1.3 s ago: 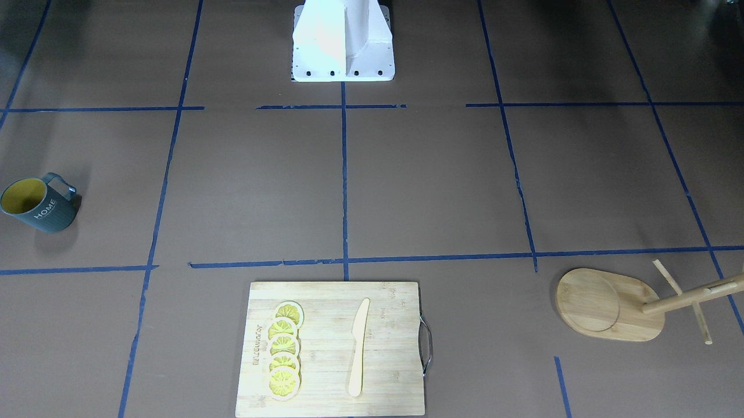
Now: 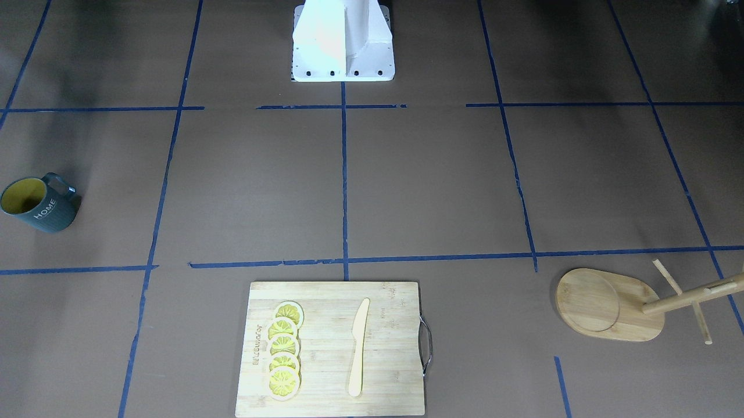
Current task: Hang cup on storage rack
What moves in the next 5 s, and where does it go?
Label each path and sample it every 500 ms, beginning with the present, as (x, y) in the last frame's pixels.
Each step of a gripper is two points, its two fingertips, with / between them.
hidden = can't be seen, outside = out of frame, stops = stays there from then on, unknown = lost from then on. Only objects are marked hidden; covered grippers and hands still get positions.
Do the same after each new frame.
blue mug with yellow interior: (41, 203) (41, 203) (41, 203) (41, 203) (44, 201) (47, 199) (93, 202) (163, 206) (261, 191) (316, 178) (330, 176)
robot's right gripper: outside outside (9, 184)/outside (12, 188)/outside (31, 190)/outside (21, 199)/(10, 202) (20, 205)/(18, 206) (107, 210)/(105, 210) (241, 183)/(239, 183) (311, 160)/(309, 160) (326, 161)/(324, 160)

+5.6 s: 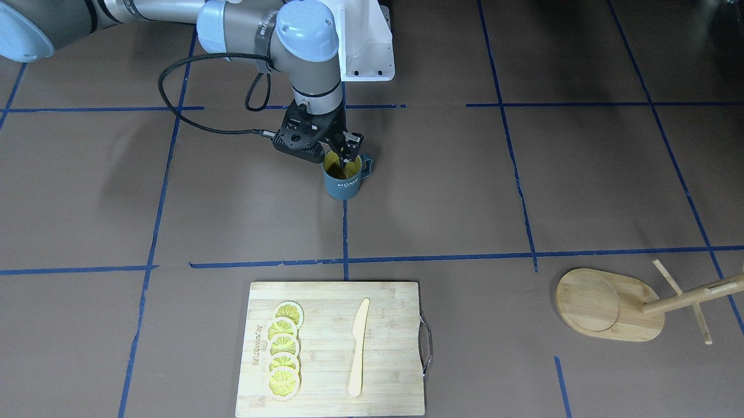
robot's left gripper: outside outside outside outside outside/(740, 160) (685, 199)/(640, 167) (526, 204)/(495, 169) (420, 180)/(400, 150) (384, 176)/(365, 146) (370, 178)/(352, 150) (358, 173)/(349, 160)
robot's right gripper: (339, 163)/(317, 155) (309, 163)/(261, 154) (157, 201)/(98, 200) outside outside outside outside outside outside outside outside

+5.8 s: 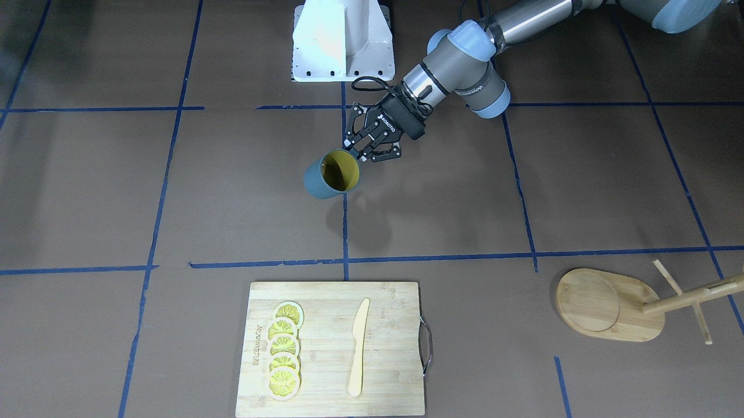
blue mug with yellow interior: (331, 173) (401, 215) (471, 257) (560, 296) (647, 320) (687, 320) (701, 314) (702, 305) (701, 297) (695, 296) (695, 296)
robot's left gripper: (348, 164)/(341, 157) (361, 171)/(355, 167) (434, 214)/(437, 214) (548, 265)/(561, 270) (640, 287)/(657, 292) (689, 289)/(708, 294) (698, 274)/(716, 278) (700, 267)/(717, 271) (694, 267)/(710, 271) (685, 268)/(700, 272) (683, 267)/(698, 272)

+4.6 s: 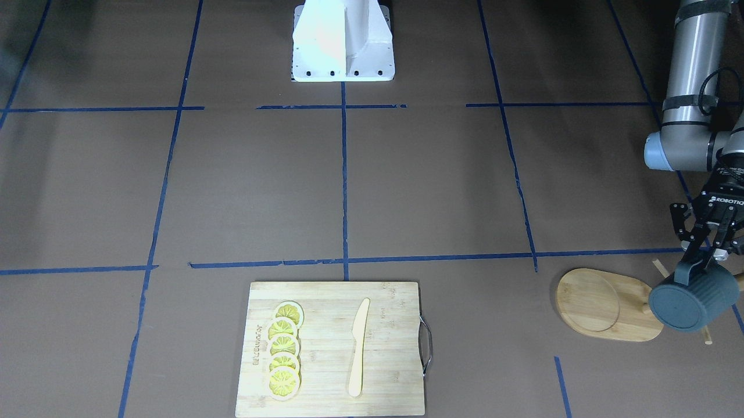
robot's left gripper: (684, 268)/(699, 272) (684, 267)/(699, 271) (685, 266)/(700, 271) (669, 254)/(729, 269) (677, 216)/(742, 227) (685, 169)/outside (683, 174)/(718, 162) (723, 196)/(713, 177) outside outside outside

